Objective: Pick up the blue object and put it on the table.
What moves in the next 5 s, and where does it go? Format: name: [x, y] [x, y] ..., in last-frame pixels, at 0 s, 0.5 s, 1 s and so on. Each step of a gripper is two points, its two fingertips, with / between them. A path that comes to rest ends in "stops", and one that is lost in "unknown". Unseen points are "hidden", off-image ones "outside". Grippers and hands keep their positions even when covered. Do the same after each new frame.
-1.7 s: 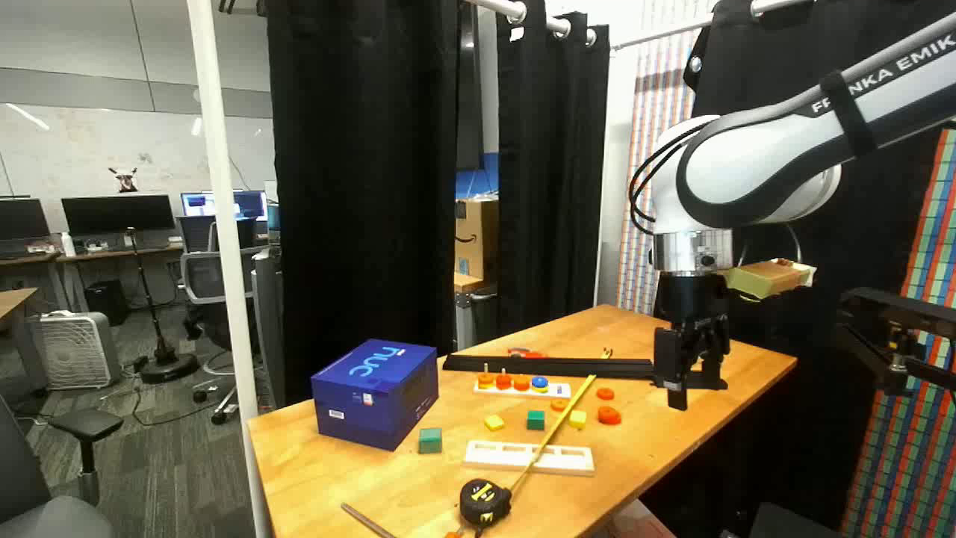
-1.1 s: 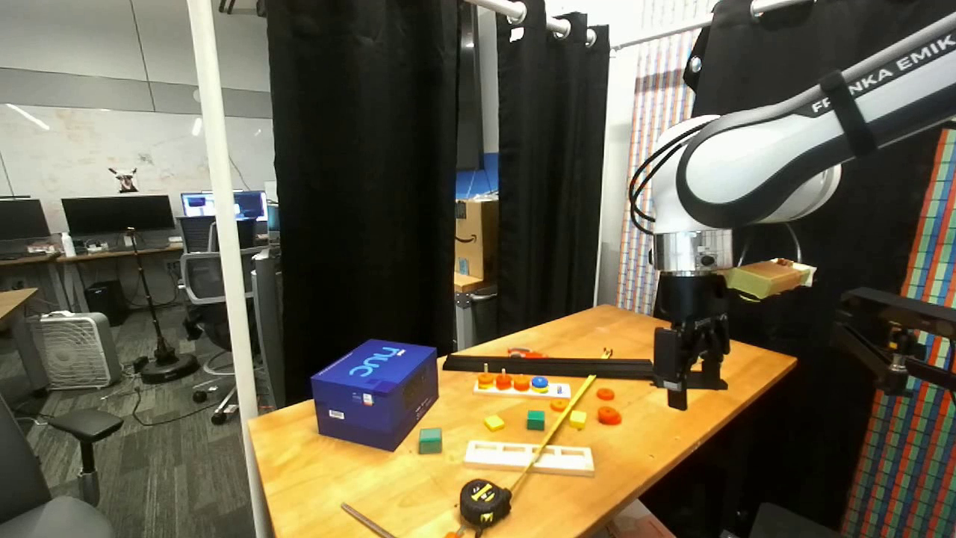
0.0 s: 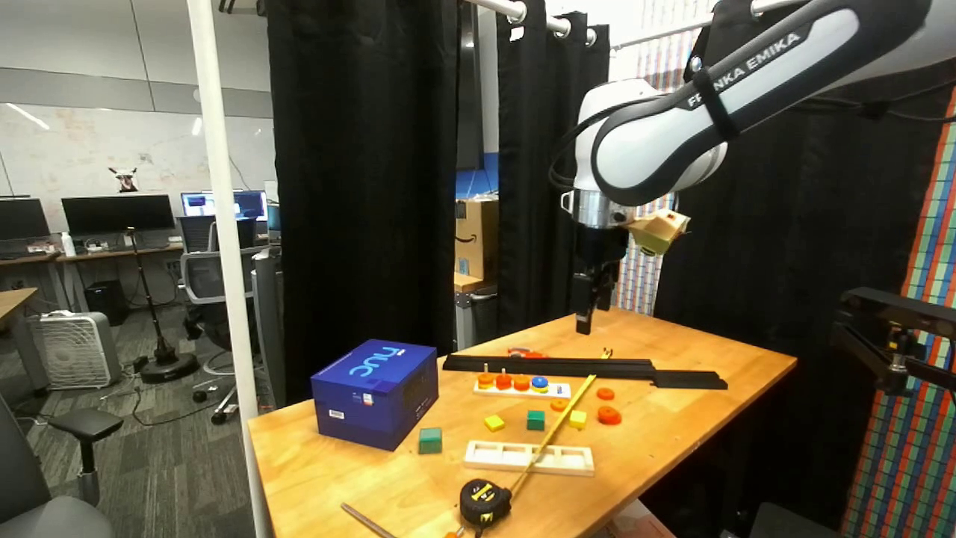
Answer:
gripper: [603, 308]/[585, 331] [561, 329]/[554, 354] [543, 356]/[543, 381] [541, 363]/[545, 387] [544, 365]/[549, 388] [544, 362]/[550, 383] [537, 362]/[543, 382] [535, 364]/[541, 384] stops

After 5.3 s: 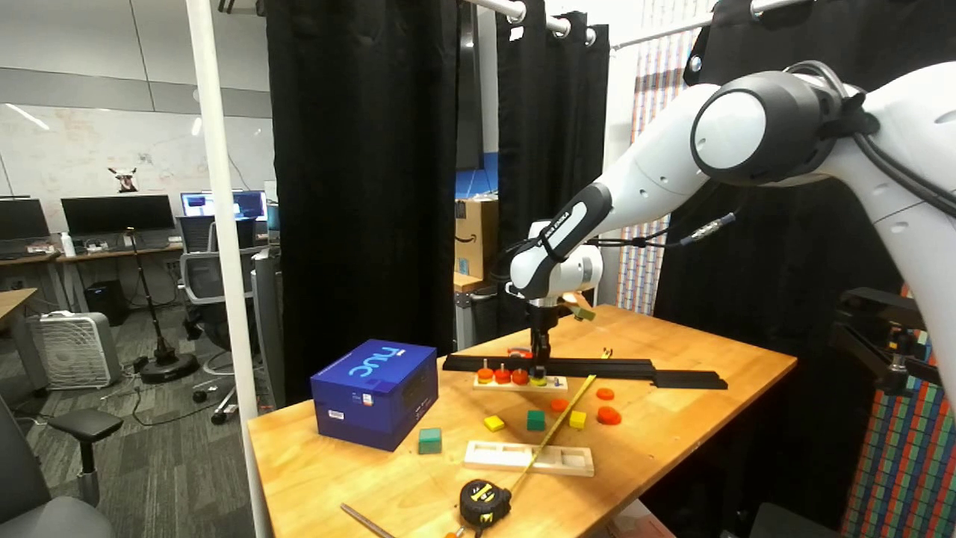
blue ring: [539, 372] [552, 367] [570, 373] [593, 392] [611, 405] [619, 410] stops
gripper: [536, 367]/[538, 376] [542, 353]/[544, 362] [569, 365]/[570, 375] [594, 392]/[594, 401] [611, 404]/[609, 413] [619, 406]/[617, 416] [627, 404]/[622, 420] [654, 388]/[646, 408] [695, 349]/[675, 364] [694, 289]/[674, 306] [716, 254]/[697, 268]

